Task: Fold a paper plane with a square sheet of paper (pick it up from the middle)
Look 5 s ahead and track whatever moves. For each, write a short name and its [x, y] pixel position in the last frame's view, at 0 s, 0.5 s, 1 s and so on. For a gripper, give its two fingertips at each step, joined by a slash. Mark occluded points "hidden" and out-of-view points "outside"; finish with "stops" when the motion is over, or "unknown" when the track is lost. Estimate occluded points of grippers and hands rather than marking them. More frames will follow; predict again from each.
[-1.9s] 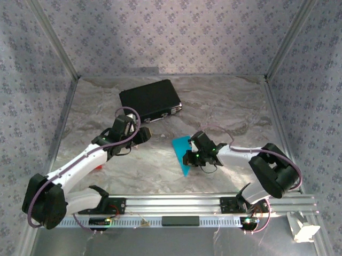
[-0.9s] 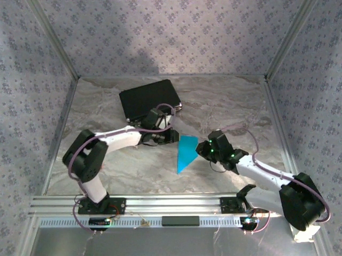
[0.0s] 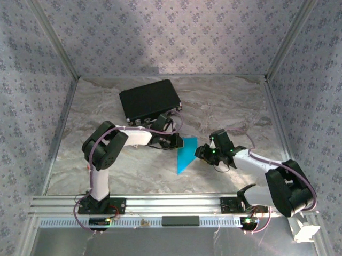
robot's left gripper: [181, 147]/[183, 147] [181, 146]/[182, 146] [181, 146]/[182, 146] [181, 146]/[182, 146] [181, 146]/[182, 146] [181, 146]/[182, 146] [181, 146]/[182, 146] [181, 146]/[182, 146] [181, 146]/[183, 145] [181, 148]/[183, 147] [182, 154]/[184, 154]
robot's right gripper: [196, 154]/[201, 157] [196, 151]/[200, 154] [195, 149]/[199, 152] [192, 149]/[196, 152] [194, 143]/[198, 145] [194, 143]/[197, 145] [192, 148]/[196, 150] [191, 146]/[194, 148] [190, 146]/[191, 147] [193, 147]/[193, 147] [193, 148]/[193, 149]

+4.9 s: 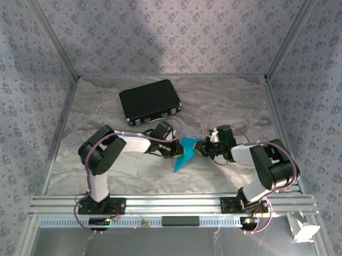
robot's left gripper: [182, 154]/[184, 154] [182, 154]/[184, 154] [181, 155]/[188, 157] [181, 157]/[187, 161] [179, 159]/[184, 162] [179, 158]/[183, 162] [179, 159]/[183, 163] [180, 159]/[183, 161] [179, 159]/[181, 161] [180, 159]/[180, 160] [179, 162]/[179, 162]
robot's right gripper: [193, 148]/[194, 149] [191, 147]/[192, 148] [192, 146]/[192, 146] [192, 145]/[192, 145] [192, 144]/[192, 145] [192, 144]/[192, 144] [192, 144]/[192, 144] [192, 144]/[192, 144] [192, 143]/[192, 143] [192, 143]/[193, 144] [198, 141]/[202, 145]

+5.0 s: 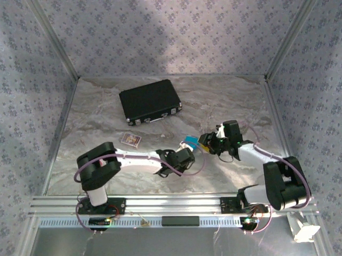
folded blue paper: [188, 148] [190, 148] [193, 149] stops
robot's left gripper: [179, 162]/[179, 162] [184, 162]/[184, 162] [188, 164]/[188, 164] [190, 164]/[190, 164] [190, 164]/[190, 164] [190, 164]/[190, 164] [190, 163]/[190, 163] [190, 163]/[190, 163] [190, 163]/[190, 163] [189, 161]/[192, 161] [188, 158]/[191, 158]
robot's right gripper: [198, 141]/[202, 146] [202, 143]/[206, 147] [200, 147]/[202, 148] [194, 149]/[194, 150] stops

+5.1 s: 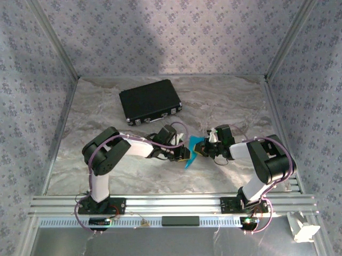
robot's left gripper: [189, 158]/[191, 157] [189, 159]/[190, 159] [189, 160]/[190, 160] [189, 162]/[189, 162] [189, 164]/[189, 164] [188, 165]/[189, 165] [182, 165]/[186, 165] [193, 154]/[194, 154] [193, 158]/[194, 158] [192, 161]/[193, 161] [190, 167]/[191, 167]

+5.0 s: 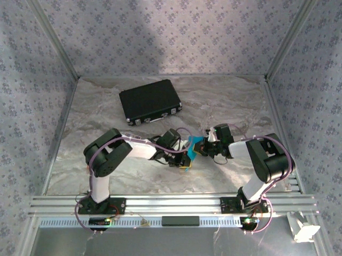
robot's left gripper: [190, 167]/[191, 167] [188, 170]/[188, 170] [183, 177]/[183, 177] [193, 156]/[193, 156] [193, 159]/[193, 159] [188, 163]/[188, 163] stops
robot's right gripper: [193, 150]/[193, 150] [193, 150]/[193, 150] [193, 149]/[193, 150] [193, 149]/[193, 150] [194, 149]/[194, 149] [197, 145]/[197, 146] [190, 154]/[190, 154] [193, 149]/[193, 149] [200, 144]/[200, 144] [207, 139]/[207, 139] [193, 145]/[193, 145]

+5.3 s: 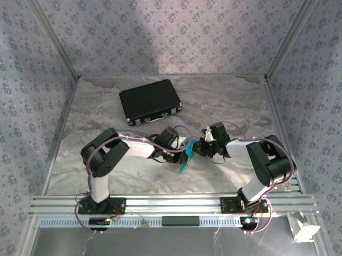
robot's left gripper: [188, 162]/[188, 162] [187, 160]/[188, 160] [189, 164]/[189, 164] [179, 174]/[180, 175] [176, 165]/[176, 165] [173, 161]/[173, 161] [176, 159]/[178, 159] [179, 161]/[182, 160] [182, 161]/[184, 161] [184, 162]/[187, 162] [185, 163]/[185, 163]
robot's right gripper: [192, 150]/[192, 150] [192, 150]/[192, 150] [192, 150]/[192, 150] [192, 150]/[192, 150] [192, 150]/[192, 150] [190, 152]/[190, 152] [194, 150]/[195, 151] [195, 158]/[196, 159] [192, 164]/[193, 164] stops

